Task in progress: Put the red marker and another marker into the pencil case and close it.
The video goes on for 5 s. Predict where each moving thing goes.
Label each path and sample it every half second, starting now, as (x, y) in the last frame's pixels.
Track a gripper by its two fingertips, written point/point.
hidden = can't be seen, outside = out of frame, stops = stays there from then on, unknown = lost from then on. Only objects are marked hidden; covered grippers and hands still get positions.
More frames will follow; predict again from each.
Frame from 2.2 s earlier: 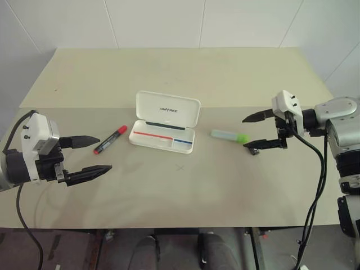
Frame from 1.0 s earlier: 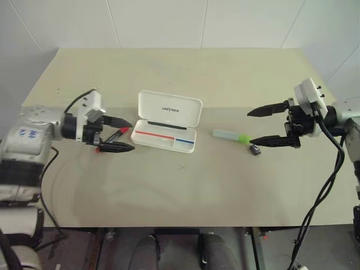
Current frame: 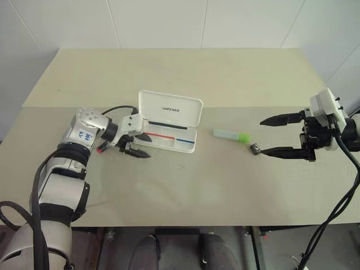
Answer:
white pencil case: (168, 122) (168, 120) (180, 135) (185, 147) stops
red-capped black marker: (113, 139) (113, 139) (115, 139) (114, 139) (112, 139) (111, 140) (110, 140) (109, 140) (106, 136) (102, 131) (110, 114)
left gripper: (152, 141)/(151, 156) (156, 141)/(157, 146) (170, 159)/(172, 164) (177, 172)/(178, 179) (173, 166)/(176, 183) (157, 153)/(163, 175) (124, 135)/(136, 152) (98, 120)/(114, 133) (102, 120)/(113, 130) (107, 121)/(112, 126) (119, 108)/(122, 112)
right gripper: (260, 124)/(260, 151) (260, 124)/(260, 151) (258, 123)/(258, 151) (255, 122)/(256, 150) (254, 123)/(255, 150) (253, 124)/(254, 151) (252, 124)/(253, 151) (254, 127)/(255, 152) (252, 124)/(254, 151) (251, 122)/(254, 151) (248, 121)/(252, 151)

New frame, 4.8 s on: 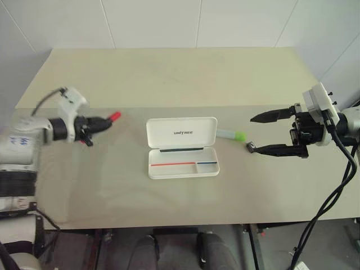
red-capped black marker: (100, 129) (132, 127) (168, 150) (182, 155) (181, 154) (179, 154) stops
green-capped translucent marker: (228, 134) (229, 134) (229, 134) (228, 134) (226, 134) (224, 134) (226, 133) (236, 132) (245, 130) (185, 169) (177, 165)
left gripper: (109, 121)/(112, 124) (141, 122)/(143, 126) (176, 146)/(178, 150) (193, 141)/(196, 159) (173, 132)/(182, 160) (133, 143)/(145, 171) (132, 149)/(143, 179) (132, 154)/(142, 186) (132, 160)/(141, 192) (123, 169)/(132, 201) (125, 167)/(134, 199)
right gripper: (250, 120)/(253, 150) (249, 121)/(252, 151) (250, 121)/(252, 152) (248, 122)/(248, 150) (239, 124)/(236, 146) (230, 125)/(227, 145) (232, 127)/(228, 145) (241, 127)/(238, 142) (250, 127)/(247, 139) (190, 162)/(191, 175) (180, 158)/(182, 170)

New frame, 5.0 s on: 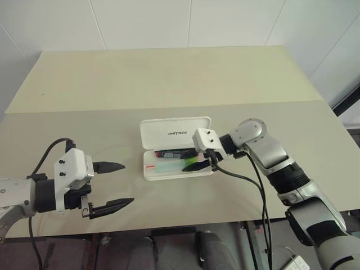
green-capped translucent marker: (177, 165) (169, 168) stops
small black eraser: hidden hidden hidden (242, 144) (242, 144) (241, 143) (240, 142) (239, 141) (215, 160) (204, 166) (202, 165)
left gripper: (125, 167)/(134, 199) (127, 167)/(136, 199) (128, 166)/(138, 197) (135, 163)/(144, 195) (138, 161)/(146, 194) (138, 162)/(146, 195) (138, 162)/(147, 194) (139, 162)/(147, 194) (148, 157)/(156, 189) (149, 155)/(157, 187) (146, 153)/(155, 185)
right gripper: (180, 158)/(182, 170) (173, 161)/(175, 173) (169, 150)/(176, 177) (228, 133)/(229, 155) (237, 128)/(232, 147) (239, 132)/(236, 146) (238, 135)/(237, 145) (237, 139)/(238, 144) (217, 158)/(217, 164) (205, 161)/(206, 172) (201, 153)/(204, 173)

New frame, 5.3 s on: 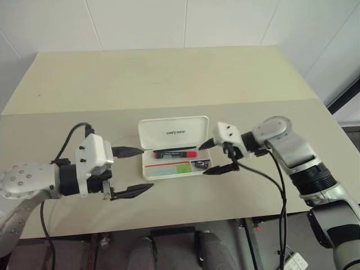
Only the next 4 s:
white pencil case: (175, 148) (180, 148) (181, 147) (182, 149) (184, 152) (184, 157) (184, 159) stops
red-capped black marker: (175, 155) (180, 155) (181, 155) (182, 154) (183, 154) (183, 154) hidden hidden hidden
small black eraser: (201, 165) (205, 165) (206, 165) (207, 165) (208, 165) (208, 165) hidden hidden hidden
left gripper: (144, 152)/(154, 184) (119, 105)/(128, 122) (137, 105)/(140, 109) (154, 119)/(155, 121) (161, 124)/(161, 126) (167, 135)/(167, 136) (169, 141)/(169, 143) (168, 144)/(169, 148) (168, 148)/(169, 153)
right gripper: (199, 149)/(202, 173) (205, 134)/(208, 160) (203, 135)/(203, 162) (203, 136)/(202, 163) (209, 137)/(210, 164) (223, 125)/(222, 152) (227, 122)/(227, 148) (224, 125)/(226, 151) (222, 128)/(225, 154)

